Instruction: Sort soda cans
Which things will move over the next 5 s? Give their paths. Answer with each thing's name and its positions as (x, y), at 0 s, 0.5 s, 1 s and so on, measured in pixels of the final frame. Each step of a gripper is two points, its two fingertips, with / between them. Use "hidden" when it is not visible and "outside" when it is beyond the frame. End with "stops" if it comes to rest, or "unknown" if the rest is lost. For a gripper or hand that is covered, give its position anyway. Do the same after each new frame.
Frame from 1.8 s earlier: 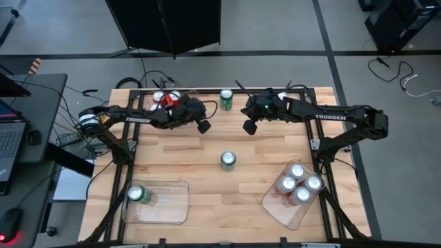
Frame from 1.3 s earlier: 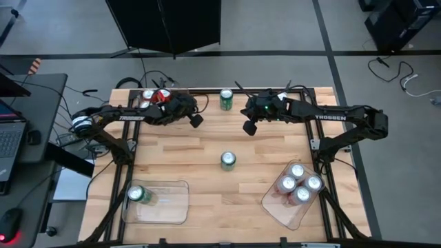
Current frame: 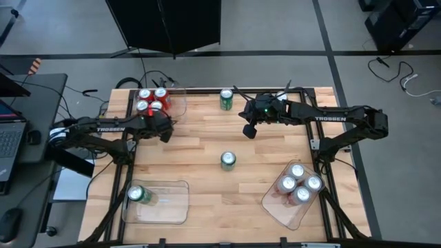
green soda can: (140, 195) (140, 195) (140, 195) (140, 195) (144, 193) (150, 190) (155, 187) (158, 186) stops
clear plastic bin: (156, 202) (156, 202) (156, 202) (156, 202) (161, 198) (168, 194) (174, 189) stops
robot's left gripper: (154, 127)/(154, 127) (155, 122)/(155, 122) (182, 131)/(182, 131) (199, 147)/(199, 147) (186, 180)/(186, 181) (185, 183)/(185, 183) (199, 168)/(199, 168) (212, 157)/(211, 158) (220, 155)/(221, 166) (220, 147)/(222, 161) (221, 153)/(223, 167)
robot's right gripper: (239, 115)/(239, 115) (239, 115)/(239, 115) (243, 147)/(243, 147) (236, 163)/(236, 163) (230, 163)/(230, 163) (230, 159)/(230, 159) (230, 159)/(230, 159) (229, 158)/(229, 158) (229, 161)/(229, 161) (230, 164)/(230, 164) (230, 164)/(230, 164)

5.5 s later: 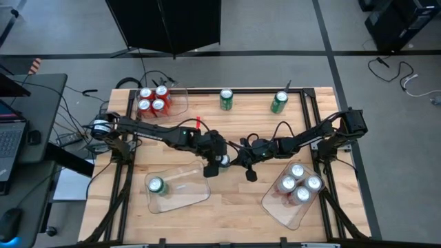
green soda can: (223, 162) (206, 174) (189, 187) (169, 197) (164, 201) (161, 201) (157, 200) (154, 200) hidden (152, 199) (152, 199)
green soda can: (226, 100) (226, 100) (226, 100) (226, 100) (226, 100) (226, 100) (226, 100) (226, 100) (226, 100) (226, 100) (217, 121)
clear plastic bin: (177, 187) (177, 187) (177, 187) (177, 189) (175, 191) (173, 191) (171, 191) stops
robot's left gripper: (223, 153)/(223, 164) (215, 153)/(215, 165) (192, 173)/(193, 186) (166, 190)/(170, 201) (160, 194)/(165, 205) (154, 197)/(161, 211) (146, 193)/(153, 207) (150, 194)/(156, 208) (166, 182)/(170, 190) (186, 182)/(186, 183) (186, 169)/(186, 169)
robot's right gripper: (230, 164)/(230, 164) (230, 161)/(230, 161) (230, 157)/(230, 157) (230, 157)/(230, 157) (230, 157)/(230, 157) (230, 157)/(230, 157) (230, 157)/(230, 157) (230, 155)/(230, 155) (231, 115)/(234, 110) (221, 99)/(230, 89) (215, 109)/(221, 101)

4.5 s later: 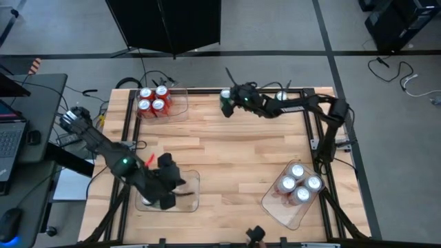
green soda can: (226, 100) (217, 121) (209, 138) (206, 148) (205, 151) (205, 153) (207, 153) (222, 151) (236, 148) (239, 145) (236, 145)
robot's left gripper: (186, 182)/(186, 183) (186, 169)/(186, 169) (187, 161)/(187, 161) (189, 159)/(189, 159) (193, 160)/(193, 160) (194, 160)/(194, 160) (194, 159)/(194, 163) (195, 158)/(196, 167) stops
robot's right gripper: (221, 99)/(230, 89) (215, 109)/(221, 101) (201, 148)/(203, 136) (202, 152)/(204, 140) (201, 157)/(203, 144) (201, 158)/(203, 146) (199, 159)/(200, 145) (205, 157)/(206, 141) (237, 150)/(238, 137) (251, 149)/(250, 136) (246, 151)/(246, 141)

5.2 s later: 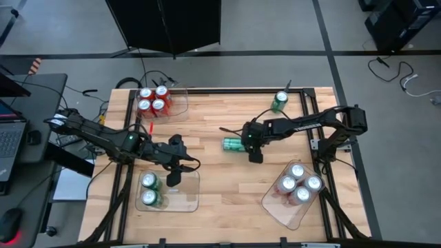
green soda can: (234, 145) (252, 146) (265, 151) (265, 153) (255, 154) (247, 156) (247, 158) (246, 158) (243, 157) (244, 157) (247, 157)
robot's left gripper: (194, 160)/(194, 169) (197, 164)/(197, 168) (199, 163)/(199, 164) (199, 163)/(199, 164) (221, 158)/(221, 158) (237, 152)/(237, 152) (239, 156)/(239, 156) stops
robot's right gripper: (247, 152)/(247, 143) (267, 152)/(268, 142) (285, 158)/(287, 149) (282, 160)/(283, 151) (272, 160)/(274, 150) (264, 163)/(264, 153) (258, 162)/(259, 151) (254, 162)/(254, 152) (242, 162)/(243, 150) (244, 163)/(245, 153) (246, 167)/(246, 150)

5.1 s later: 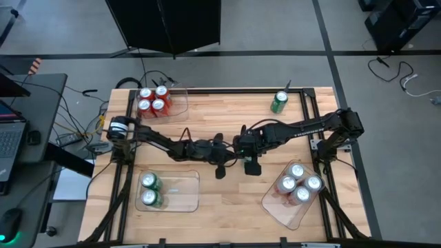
green soda can: (248, 156) (248, 157) (249, 157) (246, 158) (240, 157) (236, 157) (233, 157) (230, 157) (225, 157) (204, 161) (177, 173)
robot's left gripper: (238, 156)/(238, 156) (234, 155)/(234, 155) (224, 155)/(224, 155) (217, 157)/(217, 157) (216, 161)/(216, 166) (221, 148)/(221, 162) (228, 144)/(230, 161) (232, 146)/(234, 162) (229, 149)/(229, 161) (208, 149)/(208, 164) (179, 165)/(182, 179)
robot's right gripper: (246, 167)/(246, 150) (244, 160)/(243, 143) (261, 151)/(261, 150) (260, 160)/(260, 160) (252, 159)/(252, 159) (241, 161)/(241, 161) (238, 161)/(238, 161) (237, 161)/(237, 161) (237, 161)/(237, 161) (239, 155)/(239, 155) (239, 154)/(239, 154)

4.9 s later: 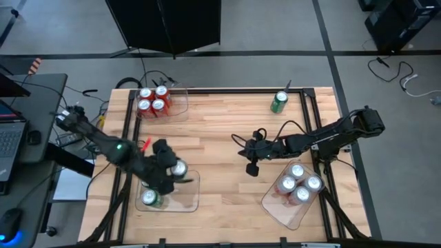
green soda can: (178, 169) (173, 182) stops
green soda can: (279, 102) (279, 102) (279, 102) (279, 102) (279, 102) (279, 102) (275, 106) (257, 126) (238, 145) (220, 162) (212, 165)
robot's left gripper: (181, 160)/(184, 174) (175, 174)/(175, 188) (176, 176)/(175, 191) (175, 174)/(174, 192) (175, 171)/(174, 188) (178, 170)/(178, 181) (179, 169)/(179, 180) (179, 169)/(179, 180) (181, 169)/(181, 180) stops
robot's right gripper: (239, 154)/(239, 154) (238, 154)/(238, 154) (237, 154)/(237, 154) (237, 154)/(237, 154) (241, 147)/(241, 147) (268, 108)/(276, 104) (272, 103)/(287, 97) (269, 104)/(279, 99) (245, 136)/(251, 126) (220, 167)/(223, 154) (212, 171)/(213, 158)

